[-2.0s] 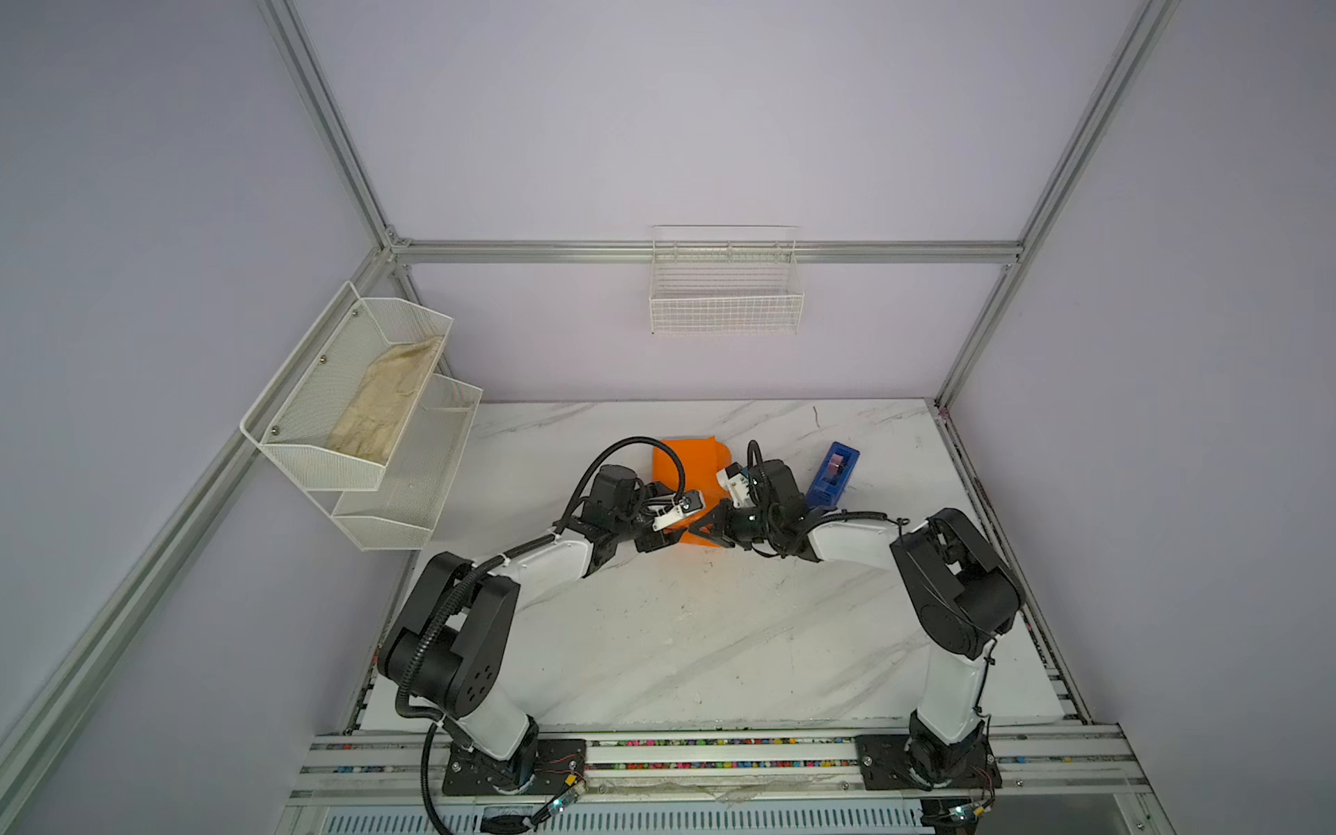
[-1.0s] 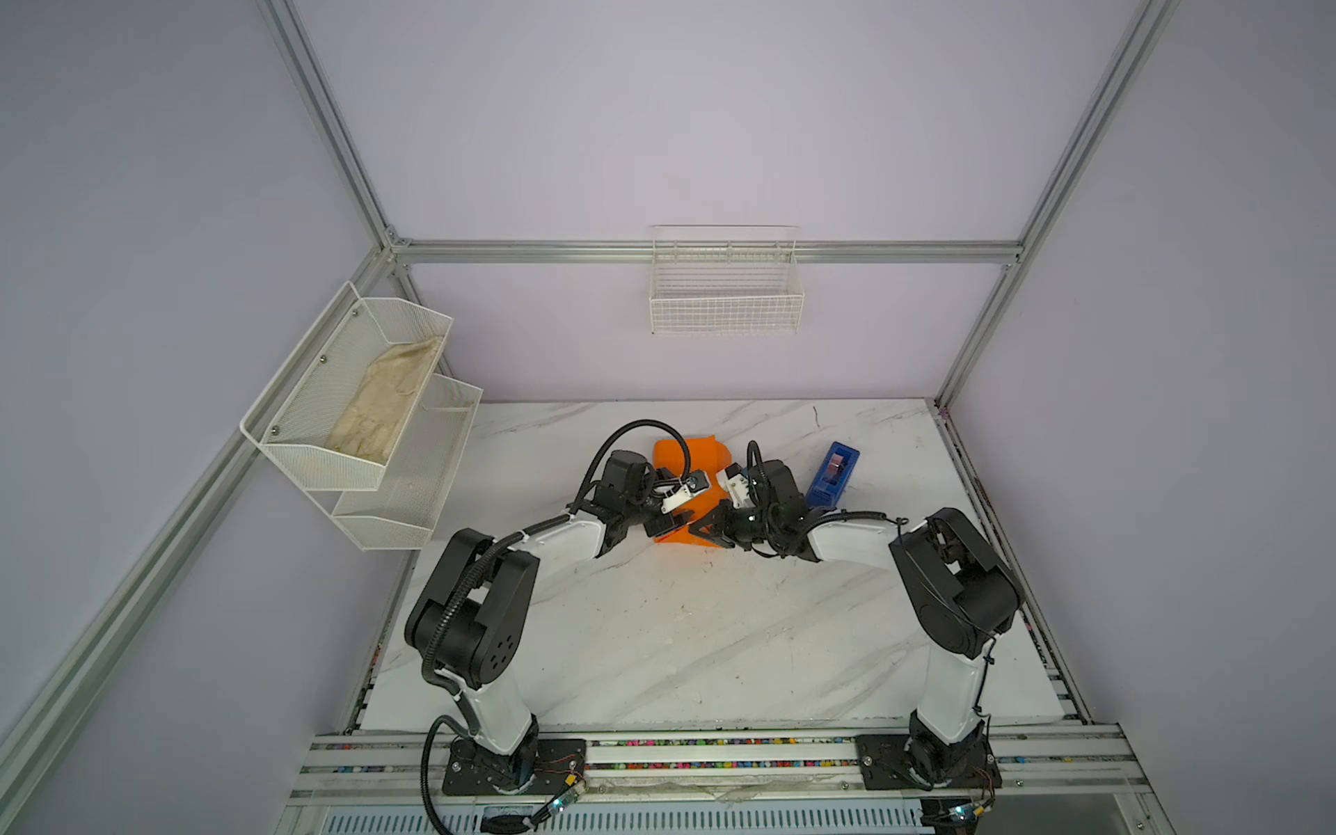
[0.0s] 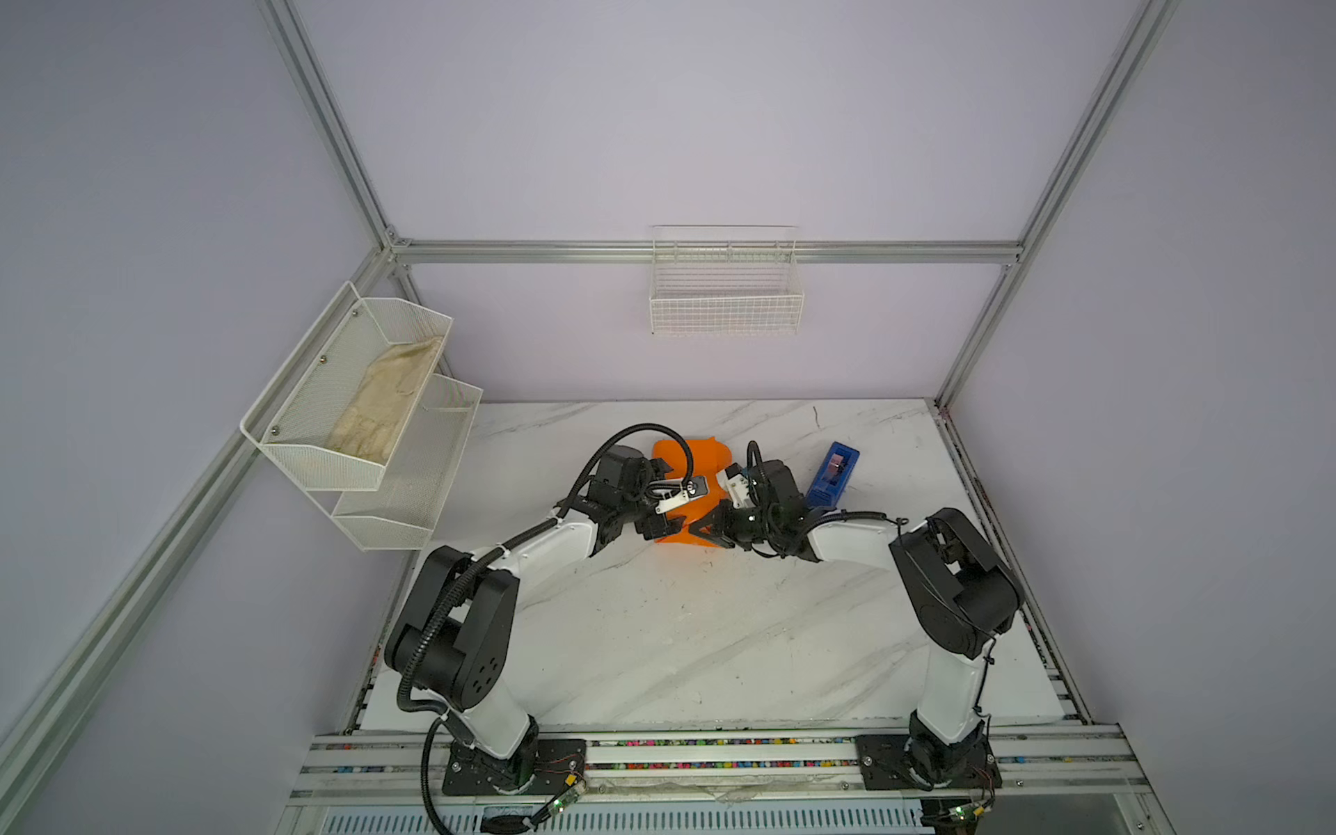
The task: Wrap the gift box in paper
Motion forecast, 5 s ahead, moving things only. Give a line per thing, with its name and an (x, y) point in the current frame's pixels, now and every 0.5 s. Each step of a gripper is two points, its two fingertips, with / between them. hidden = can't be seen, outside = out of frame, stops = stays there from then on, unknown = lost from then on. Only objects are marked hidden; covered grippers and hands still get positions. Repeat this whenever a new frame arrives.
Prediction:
robot's left gripper: (672, 471)/(683, 515) (674, 478)/(683, 521) (674, 489)/(682, 533) (675, 499)/(682, 538) (675, 498)/(682, 528) (676, 497)/(683, 526) (676, 497)/(683, 526) (674, 496)/(683, 528) (636, 442)/(669, 476) (618, 455)/(649, 461) (656, 470)/(677, 474)
robot's right gripper: (690, 530)/(691, 530) (690, 530)/(691, 530) (689, 527)/(690, 528) (689, 527)/(690, 528) (690, 529)/(694, 531) (709, 548)/(718, 552) (690, 538)/(690, 538) (711, 539)/(711, 540) (728, 501)/(742, 510) (701, 515)/(715, 524) (705, 500)/(718, 508)

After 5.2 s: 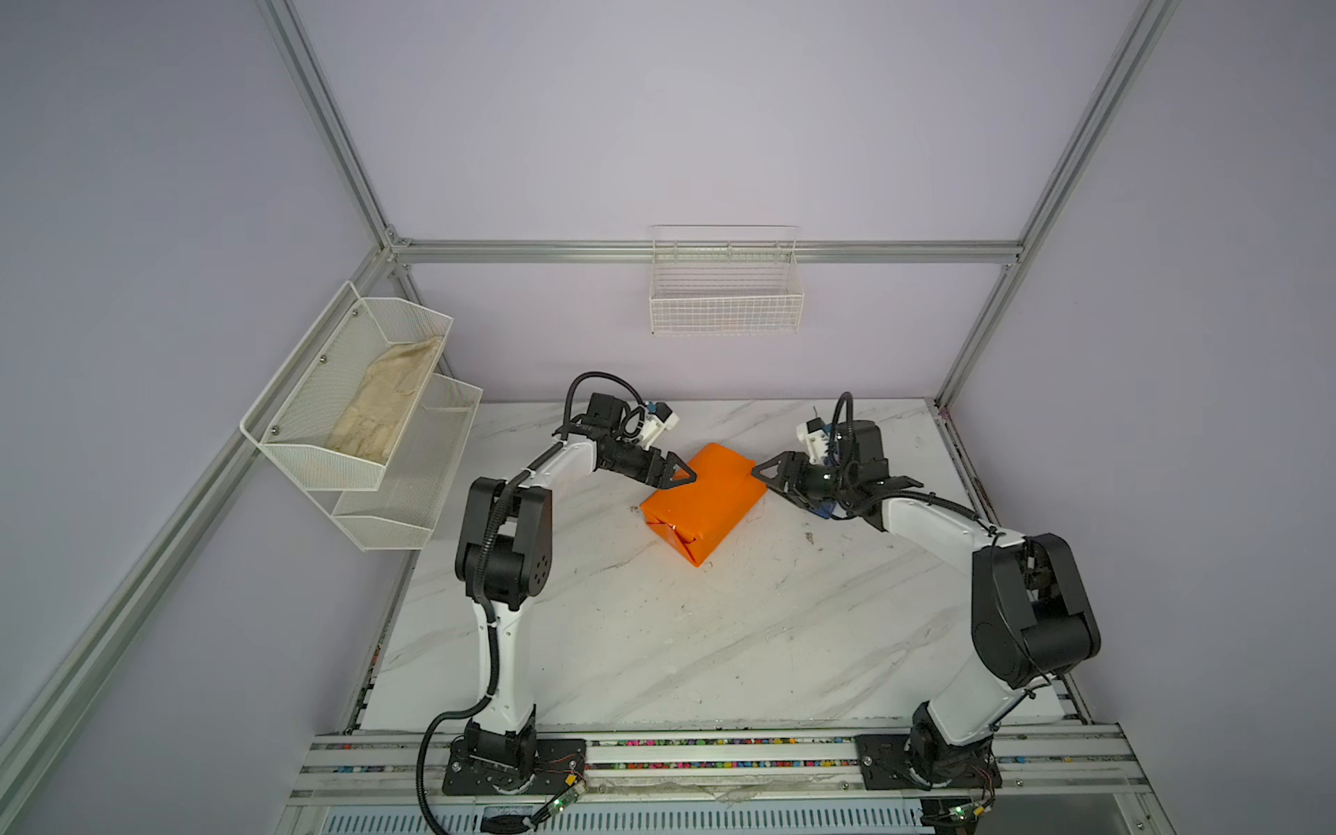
robot's left gripper: (676, 470)/(696, 476) (703, 488)/(718, 499) (666, 445)/(694, 461) (647, 473)/(678, 488) (635, 461)/(669, 477) (623, 476)/(659, 492) (614, 481)/(653, 496) (614, 481)/(653, 496) (615, 482)/(653, 496) (613, 485)/(651, 498) (646, 475)/(666, 478)
robot's right gripper: (752, 472)/(765, 484) (775, 485)/(791, 500) (745, 463)/(759, 476) (735, 474)/(737, 477) (713, 459)/(713, 460) (692, 496)/(694, 496) (691, 475)/(707, 475) (708, 483)/(709, 483) (700, 511)/(701, 511) (704, 500)/(705, 500) (772, 484)/(775, 484)

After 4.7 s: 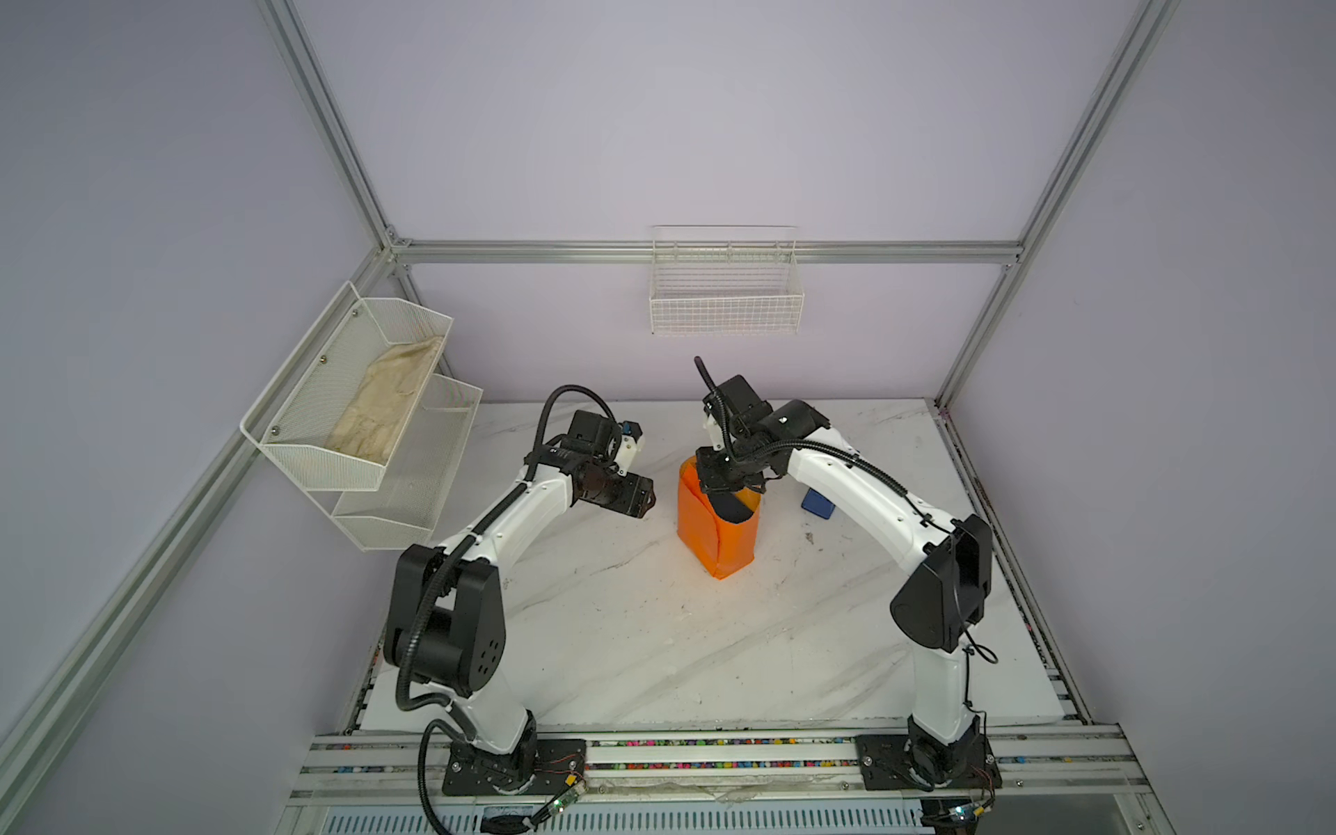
gift box in orange wrapping paper: (718, 514) (718, 514) (718, 514) (693, 518) stops
robot's left gripper: (620, 491)/(653, 500) (663, 471)/(676, 473) (679, 488)/(688, 487) (645, 525)/(655, 523) (609, 520)/(634, 518) (611, 549)/(654, 555) (626, 529)/(668, 538) (634, 522)/(673, 530) (638, 516)/(674, 524) (650, 506)/(676, 512) (654, 501)/(663, 503)
robot's right gripper: (706, 482)/(707, 482) (781, 529)/(783, 530) (749, 546)/(749, 546) (726, 530)/(727, 530) (740, 530)/(754, 533) (731, 561)/(755, 550) (707, 526)/(738, 511) (701, 517)/(733, 505) (700, 516)/(730, 507) (706, 510)/(720, 507) (715, 504)/(717, 504)

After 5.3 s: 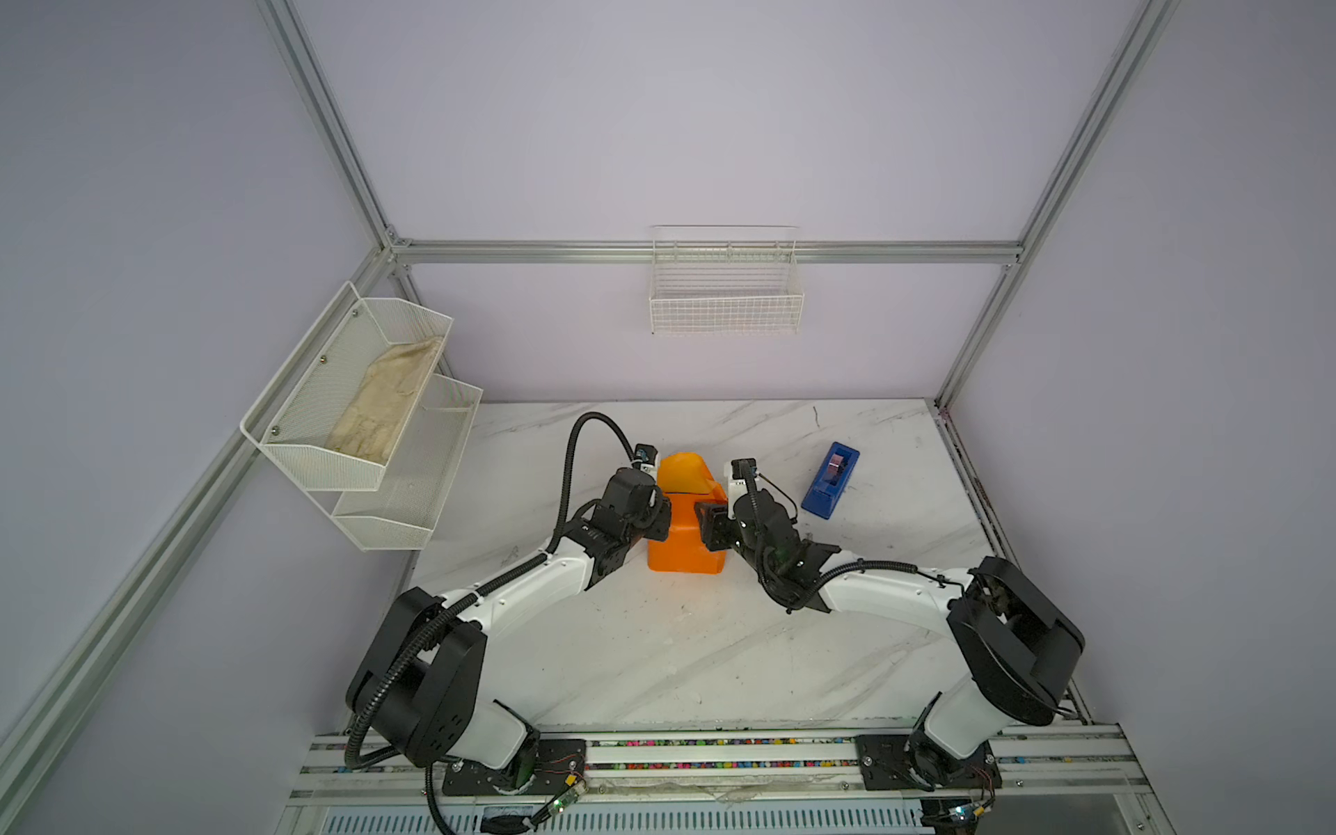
robot's right gripper: (696, 505)/(719, 502) (713, 496)/(719, 496) (707, 497)/(727, 500) (715, 499)/(728, 502) (706, 492)/(740, 497) (699, 498)/(726, 502) (719, 487)/(721, 488) stops

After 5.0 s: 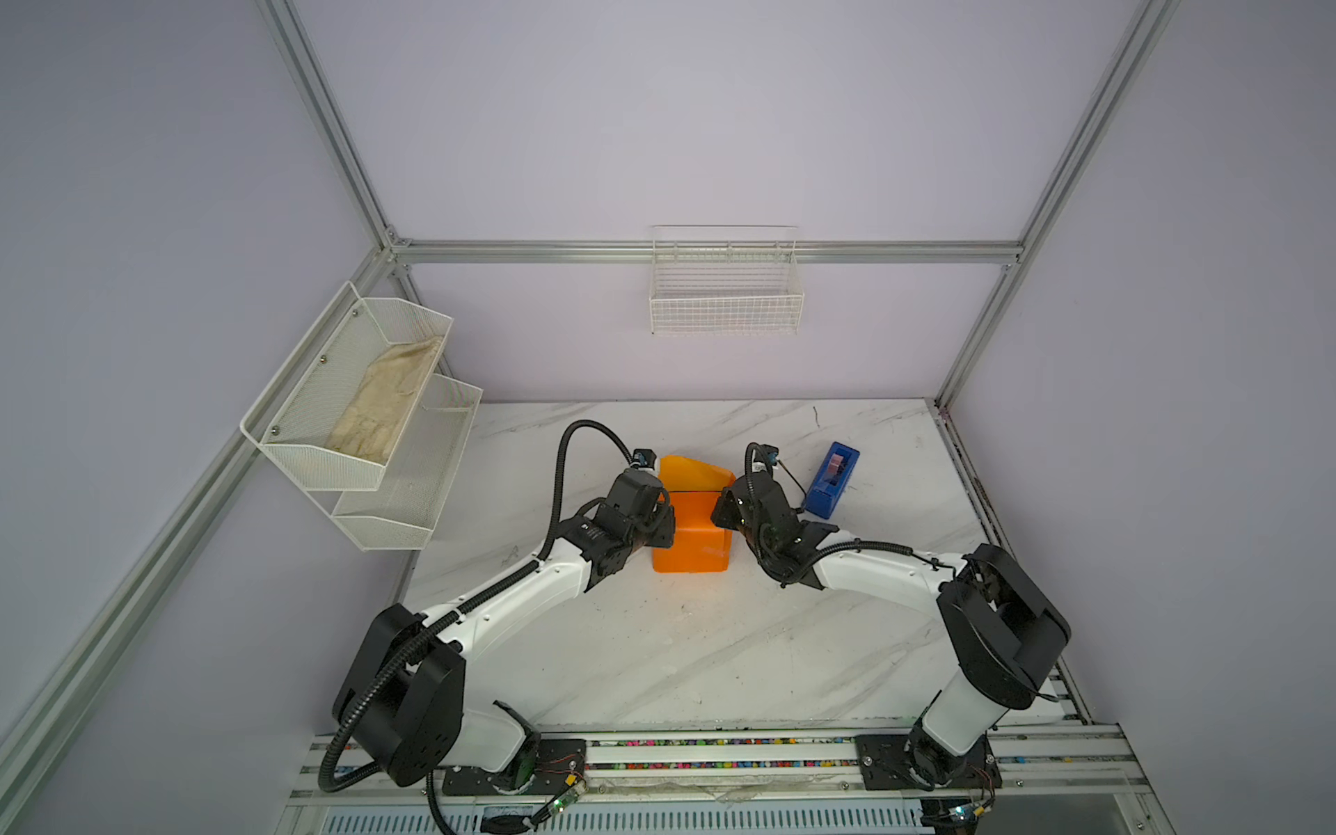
robot's left gripper: (653, 511)/(667, 512) (656, 516)/(661, 517) (656, 516)/(657, 516) (656, 517)/(657, 517) (644, 522)/(659, 524) (609, 499)/(630, 498) (630, 500)/(646, 498) (629, 504)/(642, 500) (628, 521)/(640, 517) (643, 533)/(655, 529) (641, 524)/(653, 521)
robot's right gripper: (723, 492)/(723, 492) (723, 492)/(724, 492) (720, 492)/(726, 493) (724, 496)/(725, 496) (718, 487)/(737, 491) (697, 470)/(698, 470) (694, 512)/(695, 512) stops

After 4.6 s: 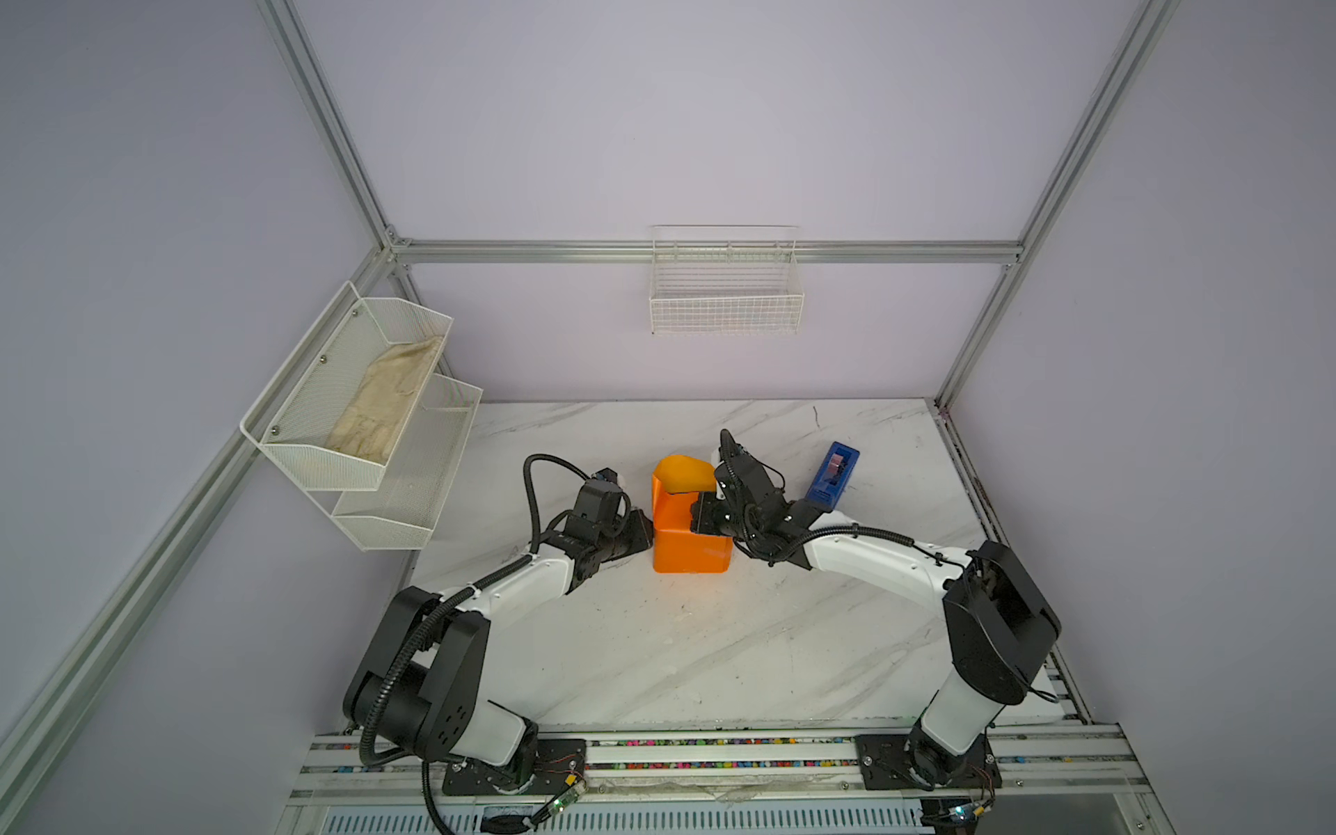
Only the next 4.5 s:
robot's right gripper: (693, 508)/(694, 508) (693, 508)/(694, 508) (693, 508)/(694, 508) (693, 508)/(694, 508) (693, 508)/(694, 508) (693, 508)/(694, 508) (693, 508)/(694, 508) (695, 497)/(700, 498) (672, 479)/(679, 482) (687, 484)/(687, 485)

